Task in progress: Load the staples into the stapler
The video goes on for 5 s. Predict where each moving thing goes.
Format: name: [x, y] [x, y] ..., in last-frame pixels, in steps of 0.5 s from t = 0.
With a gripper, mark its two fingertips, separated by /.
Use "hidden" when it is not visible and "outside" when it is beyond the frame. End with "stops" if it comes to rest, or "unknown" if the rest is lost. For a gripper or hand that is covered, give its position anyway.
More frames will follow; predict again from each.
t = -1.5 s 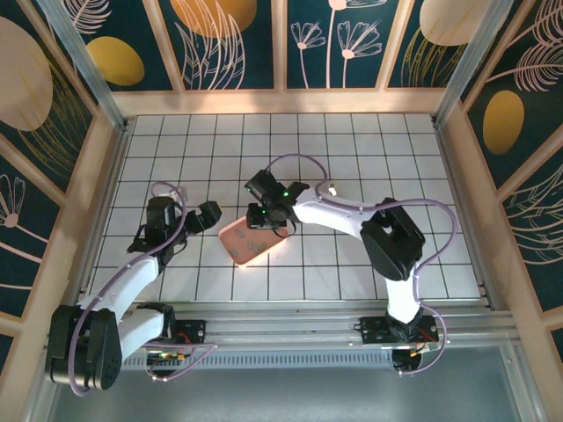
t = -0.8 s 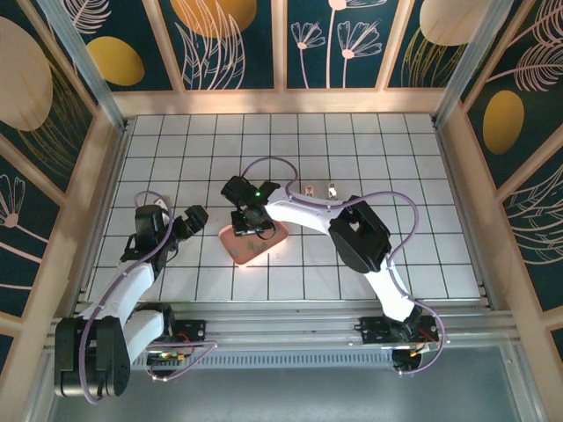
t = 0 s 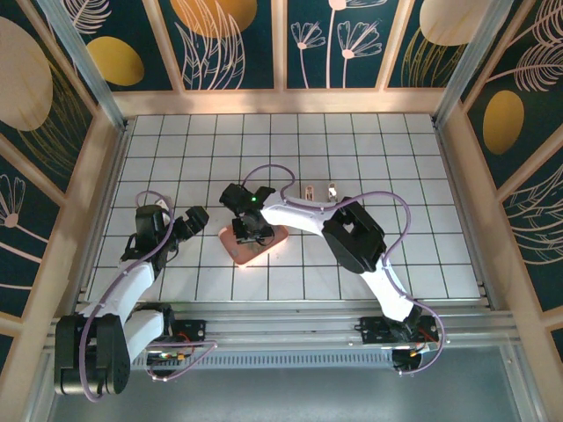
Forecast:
robot's right gripper: [244, 241]/[252, 240] [243, 241]/[254, 239] [244, 244]/[254, 242] [244, 244]/[252, 243] [242, 242]/[252, 241] [245, 243]/[255, 242] [241, 243]/[250, 242] [239, 239]/[248, 237] [232, 232]/[241, 229] [236, 235]/[244, 232] [240, 234]/[245, 232]

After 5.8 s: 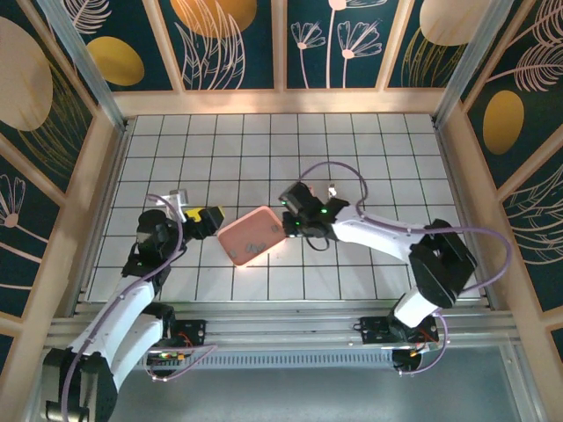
robot's left gripper: [202, 210]/[220, 208] [215, 187]/[237, 201] [217, 189]/[240, 205] [217, 189]/[241, 205] [217, 189]/[241, 205] [217, 189]/[241, 205] [217, 189]/[241, 205] [217, 189]/[241, 205] [220, 191]/[243, 206] stops
robot's right gripper: [289, 226]/[294, 226] [324, 243]/[329, 244] [326, 244]/[332, 244] [324, 240]/[333, 241] [325, 239]/[333, 240] [324, 242]/[331, 243] [325, 244]/[330, 244] [327, 225]/[331, 225] [337, 202]/[342, 202] stops

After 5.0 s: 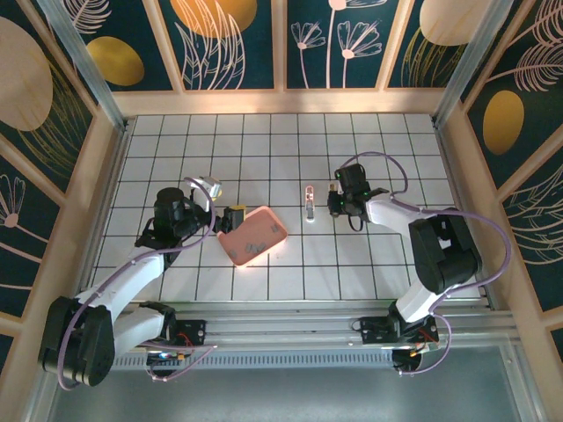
robot's left gripper: [222, 192]/[244, 207] [222, 193]/[244, 207] [222, 193]/[244, 208] [222, 193]/[244, 208] [222, 193]/[244, 208] [222, 193]/[244, 208] [222, 193]/[244, 208] [222, 193]/[244, 208] [222, 190]/[243, 206] [223, 176]/[244, 196] [224, 182]/[245, 201]
robot's right gripper: [334, 203]/[338, 203] [333, 205]/[337, 205] [333, 205]/[337, 205] [333, 203]/[337, 203] [333, 204]/[337, 204] [333, 205]/[337, 205] [334, 205]/[338, 205] [334, 202]/[338, 202] [355, 203]/[359, 204] [362, 218]/[365, 220] [361, 224]/[365, 226]

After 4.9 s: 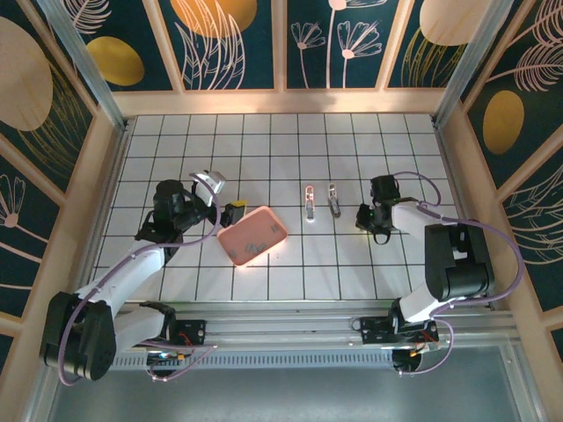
robot's right gripper: [361, 224]/[365, 226] [360, 224]/[365, 226] [362, 216]/[370, 219] [361, 222]/[369, 224] [358, 218]/[367, 220] [358, 222]/[369, 222] [360, 225]/[369, 224] [361, 224]/[367, 224] [361, 221]/[366, 221] [343, 203]/[348, 203] [334, 200]/[338, 199]

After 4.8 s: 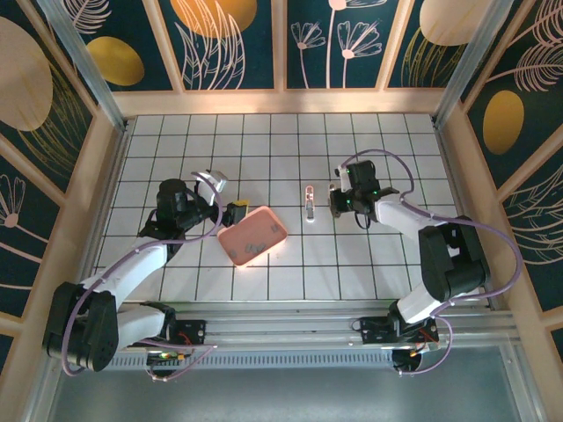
robot's left gripper: [226, 183]/[247, 201] [227, 184]/[247, 202] [227, 184]/[247, 202] [227, 184]/[247, 202] [227, 184]/[247, 202] [227, 184]/[247, 202] [227, 184]/[247, 202] [230, 173]/[250, 189] [277, 140]/[296, 153] [323, 155]/[340, 163] [327, 171]/[343, 175]
robot's right gripper: [334, 200]/[338, 199] [334, 201]/[337, 200] [333, 204]/[337, 204] [334, 205]/[338, 205] [335, 205]/[338, 205] [335, 205]/[339, 205] [333, 206]/[340, 205] [343, 191]/[350, 192] [345, 210]/[351, 215] [348, 214]/[353, 220] [345, 217]/[349, 222]

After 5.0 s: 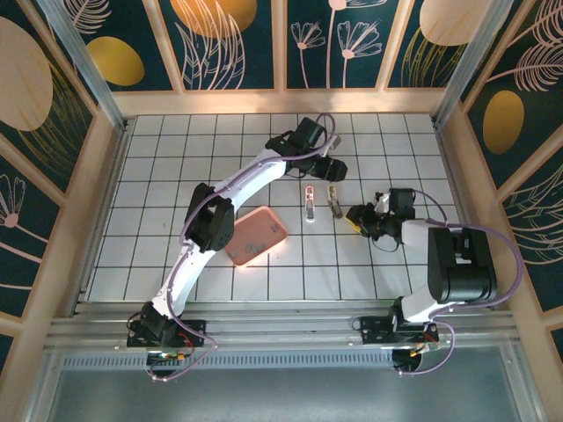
beige mini stapler: [334, 201] [334, 201] [334, 201] [335, 204] [335, 208] [335, 210] stops
robot's left gripper: [327, 171]/[343, 175] [326, 179]/[343, 183] [330, 180]/[344, 184] [334, 184]/[347, 188] [336, 200]/[347, 205] [339, 195]/[351, 202] [337, 205]/[349, 212] [334, 180]/[350, 188] [327, 184]/[342, 191] [319, 178]/[337, 185] [310, 170]/[328, 175]
robot's right gripper: [345, 217]/[349, 222] [343, 218]/[346, 223] [342, 219]/[346, 223] [343, 219]/[346, 223] [343, 218]/[346, 223] [343, 218]/[346, 222] [343, 217]/[347, 222] [344, 203]/[351, 210] [339, 215]/[344, 219] [339, 213]/[347, 219] [340, 208]/[347, 212]

